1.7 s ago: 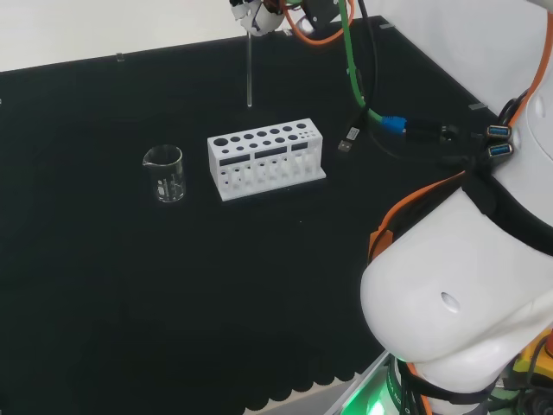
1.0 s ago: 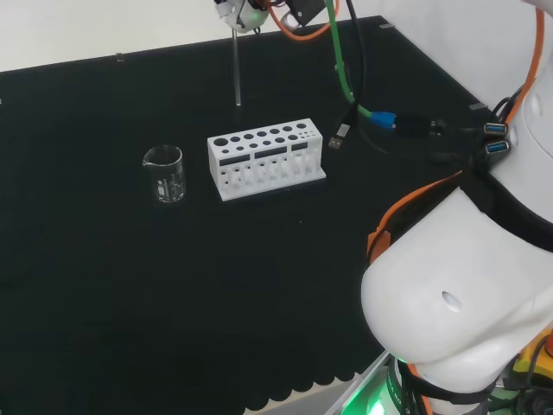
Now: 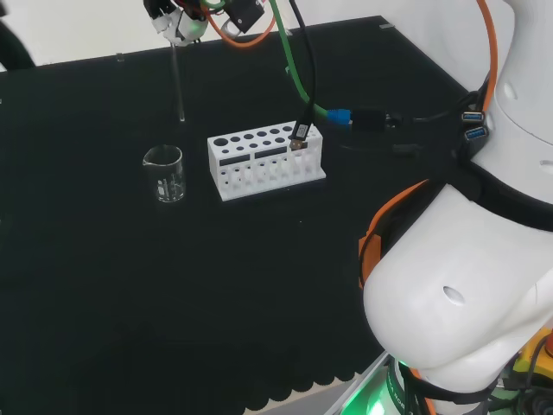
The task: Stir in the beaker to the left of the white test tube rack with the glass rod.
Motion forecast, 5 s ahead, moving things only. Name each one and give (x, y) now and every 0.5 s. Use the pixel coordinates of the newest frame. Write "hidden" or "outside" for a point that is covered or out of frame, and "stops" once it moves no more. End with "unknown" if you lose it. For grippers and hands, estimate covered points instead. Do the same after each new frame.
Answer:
glass rod: (177, 76) (170, 87) (162, 98) (162, 110) (163, 121) (165, 129) (165, 133) (162, 132) (164, 133) (161, 138) (165, 134)
robot's hand: (178, 26) (164, 38) (160, 47) (161, 61) (162, 71) (170, 90) (162, 88) (160, 85) (165, 87) (157, 93) (157, 87)

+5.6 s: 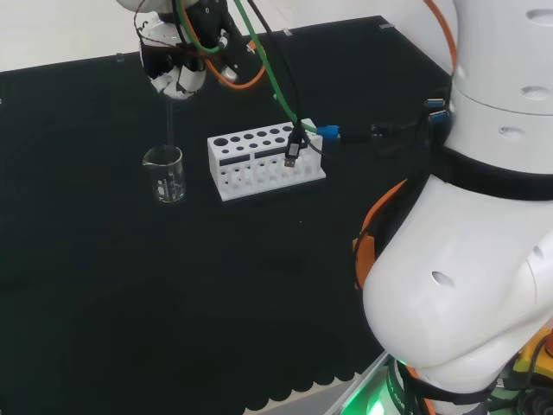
glass rod: (169, 130) (166, 136) (164, 131) (166, 130) (174, 133) (172, 136) (159, 138) (157, 137) (165, 135) (165, 138) (159, 141)
robot's hand: (176, 83) (169, 89) (159, 86) (169, 80) (184, 86) (180, 92) (159, 93) (155, 93) (169, 87) (170, 93) (157, 97)

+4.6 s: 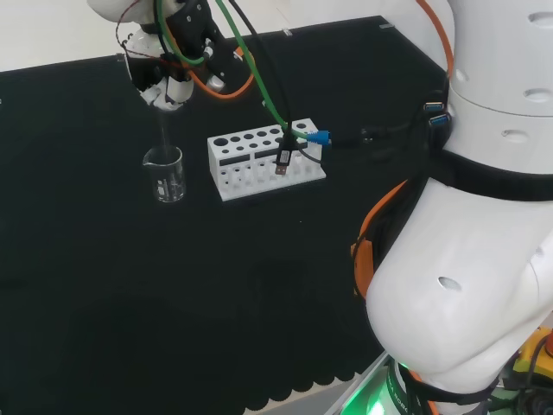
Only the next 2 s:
robot's hand: (167, 94) (154, 97) (150, 97) (153, 90) (169, 92)

